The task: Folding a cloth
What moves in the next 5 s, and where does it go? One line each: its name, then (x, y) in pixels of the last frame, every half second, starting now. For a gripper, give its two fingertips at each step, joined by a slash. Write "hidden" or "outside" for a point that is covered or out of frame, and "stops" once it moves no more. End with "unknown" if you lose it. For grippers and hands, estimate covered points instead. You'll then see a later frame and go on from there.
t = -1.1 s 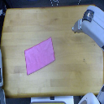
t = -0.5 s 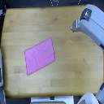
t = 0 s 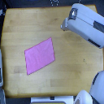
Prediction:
pink cloth: (40, 56) (40, 56) (40, 56) (40, 56) (40, 56) (40, 56) (40, 55) (41, 55) (41, 54) (43, 53) (44, 51)
robot gripper: (64, 31)/(74, 31) (54, 37)/(64, 37) (49, 44)/(59, 44) (48, 48)/(57, 47) (48, 50)/(57, 49) (50, 49)/(56, 49) (51, 49)/(55, 49) (52, 49)/(54, 49) (53, 48)/(54, 48) (54, 45)/(55, 45) (51, 42)/(52, 42)

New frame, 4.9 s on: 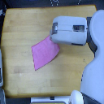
pink cloth: (45, 51) (42, 53) (40, 55) (39, 55) (39, 55) (38, 55) stops
robot gripper: (53, 41)/(55, 41) (43, 45)/(44, 45) (34, 52)/(35, 51) (31, 52)/(32, 51) (31, 51)/(32, 51) (30, 52)/(34, 52) (31, 53)/(40, 51) (32, 46)/(42, 45) (36, 33)/(46, 34) (41, 25)/(52, 26) (52, 19)/(63, 20)

